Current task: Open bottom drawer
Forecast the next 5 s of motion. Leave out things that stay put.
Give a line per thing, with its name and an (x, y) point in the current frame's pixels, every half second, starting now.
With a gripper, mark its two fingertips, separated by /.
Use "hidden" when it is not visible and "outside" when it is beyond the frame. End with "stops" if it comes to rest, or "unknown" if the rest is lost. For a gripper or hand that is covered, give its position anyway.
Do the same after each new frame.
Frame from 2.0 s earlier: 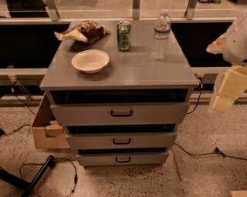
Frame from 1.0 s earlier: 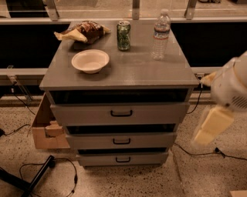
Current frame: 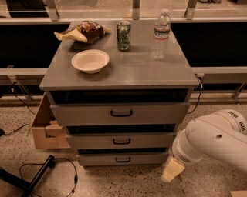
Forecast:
robot gripper with yellow fingers: (176, 135)/(165, 180) (176, 134)/(165, 178) (172, 137)/(161, 180) (164, 141)/(154, 184) (155, 144)/(148, 184) (153, 145)/(148, 184) (152, 148)/(146, 185) (152, 150)/(148, 186) (151, 151)/(148, 186) (149, 152)/(147, 186) (147, 153)/(147, 185)

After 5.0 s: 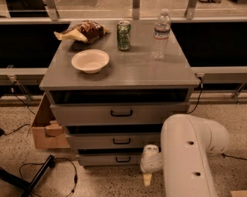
grey drawer with black handle: (122, 159) (122, 159) (122, 159) (122, 159) (122, 159) (122, 159) (122, 160) (122, 162) stops
robot gripper with yellow fingers: (147, 153)/(147, 185) (146, 153)/(146, 183) (145, 152)/(144, 181) (144, 151)/(143, 179) (143, 151)/(142, 178) (143, 152)/(142, 176) (142, 155)/(141, 170) (142, 160)/(142, 167) (142, 162)/(142, 168) (142, 162)/(142, 171) (142, 161)/(142, 176)

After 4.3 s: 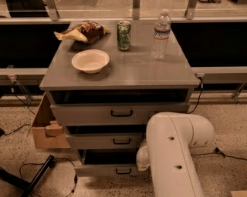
grey drawer with black handle: (122, 164) (122, 163) (122, 162) (122, 162) (123, 165) (123, 167) (123, 169) (123, 170) stops
robot gripper with yellow fingers: (142, 163)/(142, 170) (142, 161)/(142, 175) (142, 160)/(142, 180) (143, 159)/(142, 184) (144, 165)/(145, 189) (144, 169)/(145, 183) (145, 174)/(146, 182) (145, 176)/(146, 184) (145, 177)/(146, 185) (145, 176)/(146, 191) (145, 175)/(147, 195)

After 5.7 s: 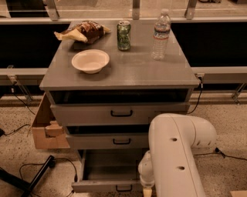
grey drawer with black handle: (123, 171) (123, 174) (123, 179) stops
robot gripper with yellow fingers: (146, 179)/(147, 195) (147, 185)/(148, 195) (148, 194)/(149, 195) (149, 194)/(149, 195) stops

